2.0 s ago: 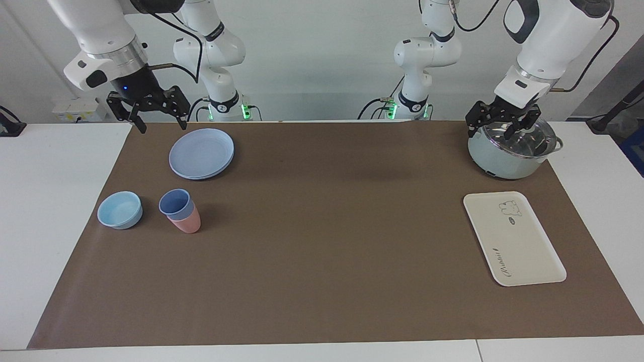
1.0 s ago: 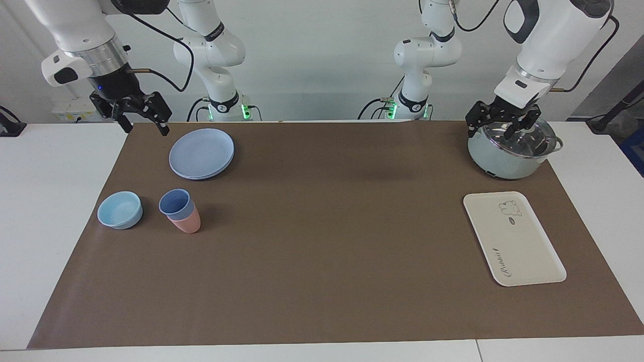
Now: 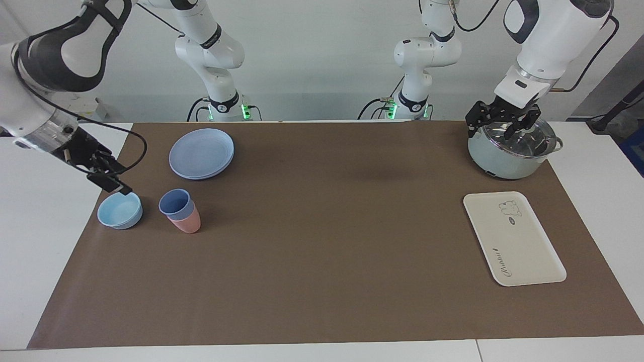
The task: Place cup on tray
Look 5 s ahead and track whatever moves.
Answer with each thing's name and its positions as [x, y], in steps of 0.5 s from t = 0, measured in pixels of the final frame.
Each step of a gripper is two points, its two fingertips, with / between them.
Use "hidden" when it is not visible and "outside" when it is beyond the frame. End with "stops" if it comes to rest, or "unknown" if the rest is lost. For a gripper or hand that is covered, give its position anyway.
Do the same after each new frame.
blue cup: [179, 208] [179, 208] [179, 208] [179, 208] [179, 208] [181, 207] [194, 200] [229, 178] [265, 161] [284, 157] [295, 158]
pink cup: [183, 216] [183, 216] [183, 216] [183, 216] [184, 216] [186, 215] [198, 209] [232, 190] [266, 173] [283, 170] [294, 171]
robot's left gripper: [472, 134]/[506, 136] [471, 133]/[505, 135] [472, 143]/[506, 145] [470, 144]/[503, 144] [450, 138]/[483, 137] [428, 153]/[458, 149] [418, 159]/[443, 152] [379, 159]/[402, 155] [336, 145]/[357, 144] [315, 134]/[334, 135] [305, 141]/[324, 141]
robot's right gripper: [124, 172]/[129, 191] [141, 202]/[143, 224] [155, 217]/[157, 240] [172, 215]/[174, 238] [183, 210]/[183, 233] [189, 209]/[189, 231] [197, 205]/[199, 224] [233, 182]/[237, 202] [263, 164]/[269, 185] [282, 163]/[287, 184] [297, 164]/[301, 185]

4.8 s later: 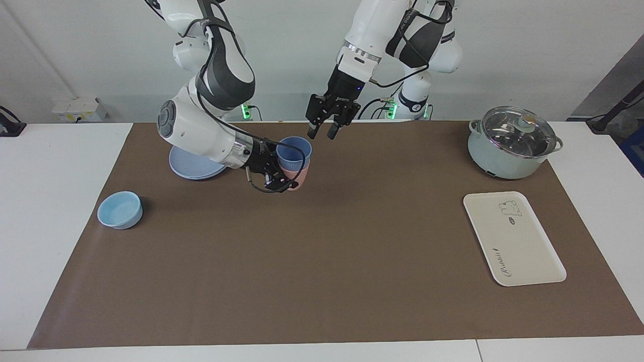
blue cup: [294, 158] [299, 158] [304, 158] [314, 151] [340, 143] [402, 159] [472, 181] [507, 207] [511, 218] stops
pink cup: [293, 171] [298, 172] [303, 173] [302, 174] [294, 180] [258, 197] [214, 212] [189, 216] [187, 218] [184, 220] [182, 220]
robot's left gripper: [311, 136]/[330, 137] [303, 150]/[316, 150] [318, 154]/[320, 153] [321, 144]/[322, 144] [351, 135]/[353, 134] [408, 148]/[410, 148] [487, 174]/[489, 173] [522, 200]/[523, 200] [524, 212]/[527, 211] [516, 201]/[542, 201] [461, 174]/[493, 174]
robot's right gripper: [291, 164]/[296, 185] [300, 166]/[304, 187] [301, 167]/[304, 188] [301, 166]/[305, 187] [292, 173]/[294, 195] [260, 191]/[257, 213] [219, 208]/[213, 230] [198, 211]/[192, 231] [196, 212]/[190, 232] [191, 213]/[183, 236] [174, 209]/[166, 233]

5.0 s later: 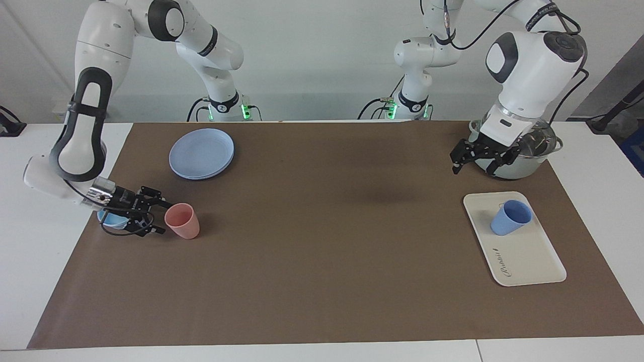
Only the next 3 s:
robot's left gripper: [457, 171]/[489, 172] [445, 148]/[478, 149] [462, 134]/[496, 136] [472, 136]/[505, 137] stops
robot's right gripper: [171, 208]/[165, 231] [149, 195]/[157, 214] [163, 176]/[185, 189] [184, 153]/[215, 157] [155, 139]/[190, 141] [153, 129]/[189, 129] [152, 132]/[189, 132]

